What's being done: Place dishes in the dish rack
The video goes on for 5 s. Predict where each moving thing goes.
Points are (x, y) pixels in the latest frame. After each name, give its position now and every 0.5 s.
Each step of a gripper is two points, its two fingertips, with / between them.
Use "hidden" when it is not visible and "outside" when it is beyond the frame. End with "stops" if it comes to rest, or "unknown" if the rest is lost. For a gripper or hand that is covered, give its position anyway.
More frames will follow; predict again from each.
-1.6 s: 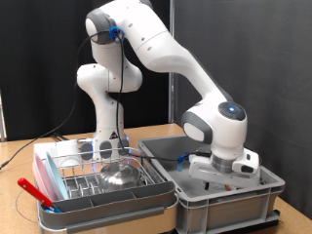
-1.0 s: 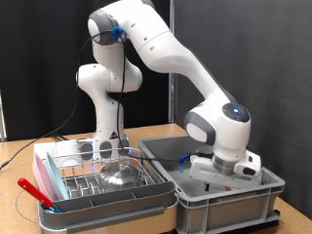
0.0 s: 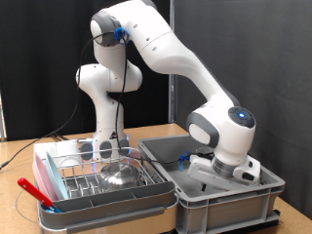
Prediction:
robot gripper: (202, 191)/(233, 196) (205, 187)/(236, 192) (208, 184)/(239, 188) (204, 185)/(234, 190) (204, 187)/(234, 191) (193, 194)/(223, 198) (193, 194)/(223, 198) (204, 196)/(214, 198) (208, 197)/(212, 198) (216, 182)/(220, 182) (223, 166)/(228, 166)

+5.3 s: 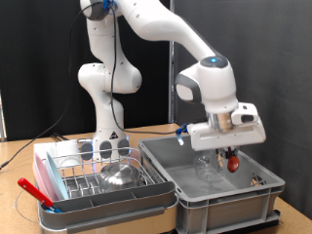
reddish-brown wooden spoon: (231, 156) (224, 139) (217, 130) (200, 117) (201, 106) (194, 104) (184, 104) (174, 113) (170, 139) (163, 154) (156, 165)
robot gripper: (228, 157)/(233, 156) (221, 140)/(226, 140) (214, 131)/(219, 131) (196, 118)/(201, 118) (195, 112)/(200, 113) (187, 110)/(192, 111) (179, 108)/(182, 110) (169, 119)/(172, 121) (164, 145)/(168, 147) (157, 161)/(161, 163) (151, 174)/(154, 176)

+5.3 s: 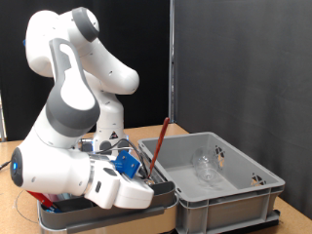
reddish-brown wooden spoon: (152, 169) (158, 178) (165, 186) stops
robot gripper: (147, 180)/(150, 182) (148, 177)/(157, 185) (150, 174)/(163, 187) (161, 146)/(178, 160) (173, 124)/(193, 134) (180, 119)/(206, 119) (188, 115)/(219, 104) (193, 114)/(227, 102) (204, 113)/(240, 103) (213, 107)/(246, 104) (217, 104)/(246, 104)

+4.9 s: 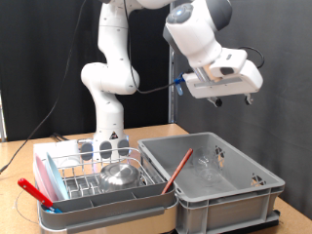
robot gripper: (218, 104)/(249, 103) (211, 102)/(236, 107) (210, 102)/(222, 111) (210, 103)/(209, 113) (212, 105)/(199, 116) (215, 108)/(190, 118) (220, 118)/(189, 122) (221, 131)/(189, 131) (218, 140)/(188, 138) (217, 148)/(187, 146) (216, 157)/(186, 154)

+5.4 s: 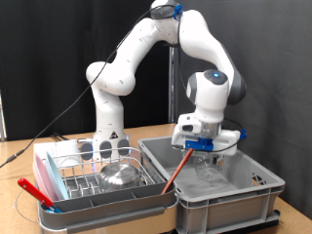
clear wine glass: (207, 166) (207, 166) (207, 166) (205, 166) (203, 166) (204, 159) (207, 148) (209, 135) (208, 123) (206, 114) (206, 104)
robot gripper: (214, 163)/(185, 160) (214, 171)/(185, 168) (214, 176)/(186, 174) (210, 177)/(192, 175) (206, 176)/(198, 176) (208, 169)/(202, 169) (213, 156)/(208, 157) (218, 142)/(213, 143) (219, 127)/(215, 129) (217, 115)/(215, 117) (215, 102)/(216, 105)

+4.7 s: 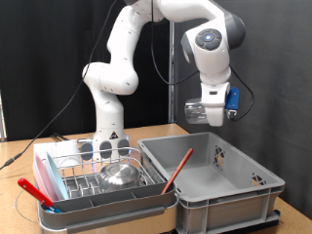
clear wine glass: (206, 111) (206, 100) (205, 89) (209, 80) (216, 72) (217, 67) (210, 65) (202, 64) (177, 58) (169, 63) (153, 79)
robot gripper: (216, 111)/(216, 114) (214, 97)/(216, 99) (212, 82)/(215, 85) (214, 71)/(218, 74) (217, 62)/(222, 64) (216, 57)/(221, 58) (209, 55)/(214, 56) (201, 54)/(206, 55) (177, 48)/(182, 49) (169, 53)/(173, 54) (153, 69)/(157, 70)

